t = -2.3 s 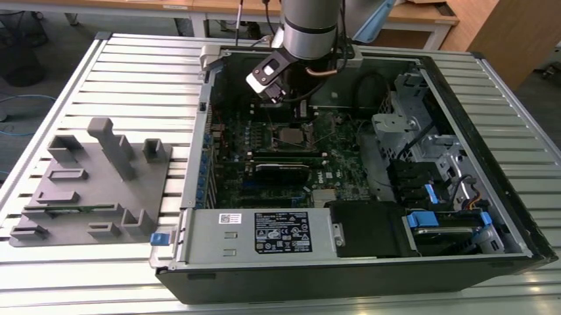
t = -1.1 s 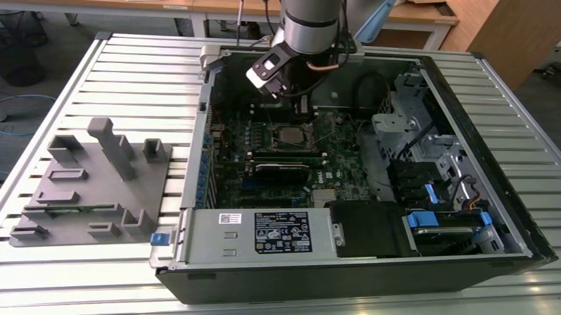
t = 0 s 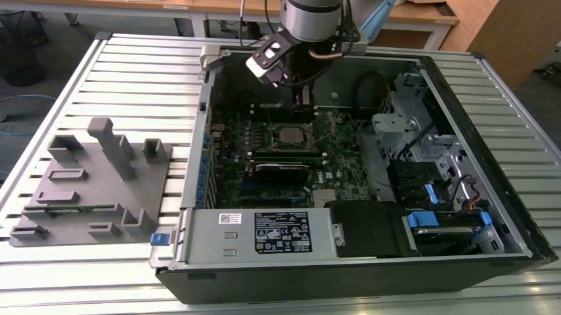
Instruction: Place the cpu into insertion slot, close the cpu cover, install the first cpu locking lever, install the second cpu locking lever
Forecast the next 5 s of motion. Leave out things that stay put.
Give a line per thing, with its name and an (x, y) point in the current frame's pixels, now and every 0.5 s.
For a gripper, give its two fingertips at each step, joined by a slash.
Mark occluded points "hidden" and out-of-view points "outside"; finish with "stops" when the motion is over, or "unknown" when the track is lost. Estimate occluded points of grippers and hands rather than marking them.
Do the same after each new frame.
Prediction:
gripper: (297, 125)/(297, 125) (297, 124)/(297, 123) (298, 123)/(298, 123) (298, 123)/(298, 123) (300, 123)/(300, 123) (302, 123)/(302, 123) (305, 123)/(305, 123) (308, 123)/(308, 123) (312, 123)/(312, 123) (317, 123)/(317, 123) (322, 123)/(322, 123)

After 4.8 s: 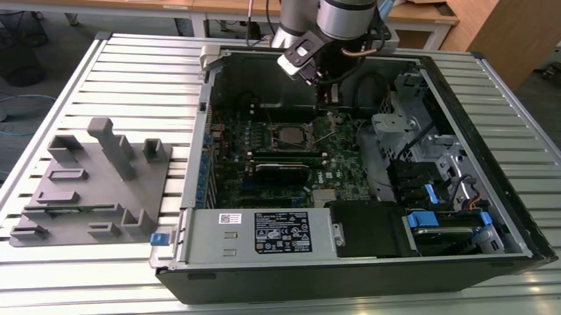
gripper: (320, 123)/(320, 123) (325, 123)/(325, 123) (329, 123)/(329, 123) (333, 123)/(333, 123) (338, 123)/(338, 123) (343, 123)/(343, 123) (344, 123)/(344, 123) (344, 124)/(344, 124) (344, 126)/(344, 126) (343, 129)/(343, 129) (342, 131)/(342, 131)

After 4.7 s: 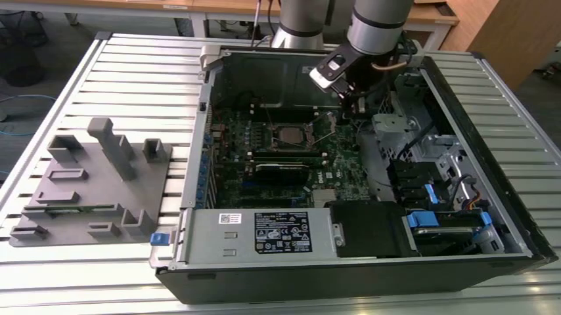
metal cpu socket cover: (322, 129) (322, 129) (322, 129) (322, 129) (321, 128) (320, 127) (319, 126) (317, 125) (315, 124) (312, 124) (306, 125)
gripper: (343, 130)/(343, 130) (342, 131)/(342, 131) (342, 131)/(342, 131) (342, 131)/(342, 131) (340, 131)/(339, 131) (337, 131)/(337, 131) (333, 131)/(333, 131) (329, 131)/(329, 131) (324, 131)/(324, 131) (320, 131)/(320, 131) (314, 131)/(314, 131)

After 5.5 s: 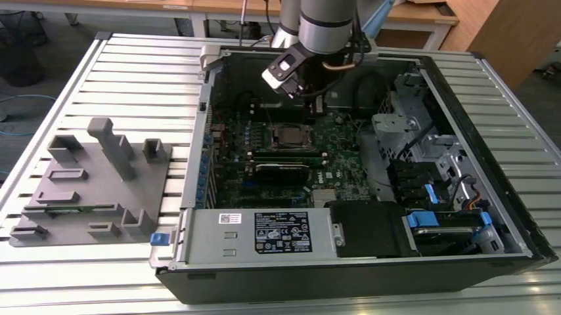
gripper: (309, 131)/(309, 131) (304, 131)/(304, 131) (299, 131)/(299, 131) (294, 131)/(294, 131) (288, 131)/(288, 131) (284, 131)/(284, 131) stops

